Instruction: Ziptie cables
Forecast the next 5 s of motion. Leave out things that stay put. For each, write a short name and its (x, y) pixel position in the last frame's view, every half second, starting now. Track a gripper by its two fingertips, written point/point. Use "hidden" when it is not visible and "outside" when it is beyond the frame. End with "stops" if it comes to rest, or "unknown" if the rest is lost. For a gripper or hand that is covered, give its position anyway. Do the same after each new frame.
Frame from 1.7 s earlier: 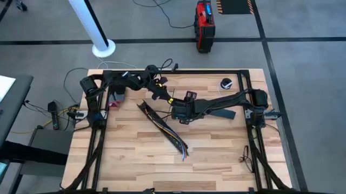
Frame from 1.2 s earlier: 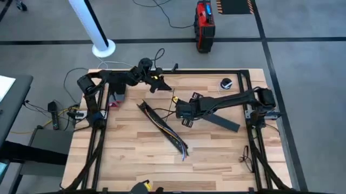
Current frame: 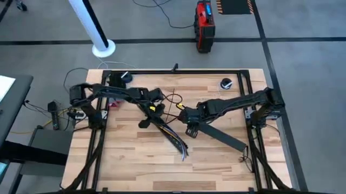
black slotted cable duct with colored wires: (163, 128) (166, 119) (167, 112) stops
long flat black duct cover: (216, 134) (217, 135) (218, 135) (215, 140) (212, 145) (210, 144) (210, 145) (210, 146) (209, 146) (211, 146) (213, 143)
thin black zip tie: (170, 106) (166, 100) (163, 95) stops
left gripper: (164, 123)/(157, 126) (165, 117)/(160, 120) (162, 107)/(159, 110) stops
right gripper: (195, 120)/(192, 124) (196, 122)/(193, 126) (197, 122)/(194, 125) (195, 123)/(192, 126) (194, 126)/(191, 129) (193, 125)/(190, 128) (193, 126)/(189, 129) (192, 127)/(189, 131) (192, 128)/(188, 131) (193, 128)/(190, 131) (194, 126)/(191, 129)

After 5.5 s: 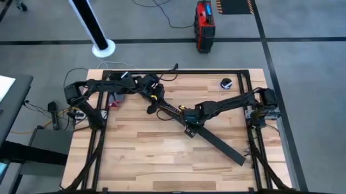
black slotted cable duct with colored wires: (168, 109) (168, 107) (167, 106) (167, 104) (166, 103) stops
long flat black duct cover: (215, 141) (214, 140) (213, 139) (212, 140) (208, 145) (205, 148) (203, 149) (203, 149) (204, 149) (207, 148) (209, 145)
thin black zip tie: (163, 95) (164, 94) (165, 93) (166, 91) stops
left gripper: (163, 105)/(159, 107) (162, 102)/(159, 105) (161, 100)/(158, 103) (160, 98)/(157, 100) stops

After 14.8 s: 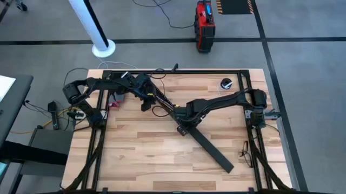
long flat black duct cover: (207, 144) (204, 143) (203, 143) (203, 142) (202, 143) (200, 143) (200, 141) (200, 143) (199, 144) (201, 142) (203, 139)
right gripper: (190, 124)/(187, 128) (188, 124)/(185, 127) (188, 123)/(185, 127) (188, 123)/(184, 126) (187, 123)/(183, 127) (185, 123)/(182, 126) (183, 121)/(180, 124) (182, 120)/(179, 124) (182, 122)/(179, 125) (184, 123)/(181, 126) (188, 124)/(185, 127)

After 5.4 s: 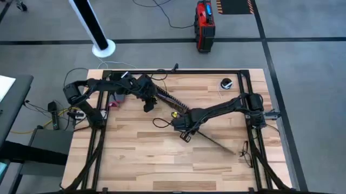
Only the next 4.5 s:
long flat black duct cover: (205, 136) (203, 135) (202, 133) (201, 133) (199, 134) (199, 135) (197, 138) (200, 132) (204, 132) (210, 135)
left gripper: (159, 94)/(155, 98) (161, 100)/(155, 104) (166, 107)/(159, 111) (171, 109)/(165, 114) (173, 111)/(168, 116) (174, 114)/(170, 117) (172, 115)/(169, 118) (173, 115)/(170, 118) (176, 114)/(173, 118) (179, 115)/(176, 118)
right gripper: (190, 125)/(188, 128) (190, 123)/(188, 126) (191, 124)/(189, 127) (192, 125)/(189, 128) (191, 125)/(189, 129) (191, 127)/(189, 130) (192, 129)/(187, 134) (190, 121)/(182, 128) stops

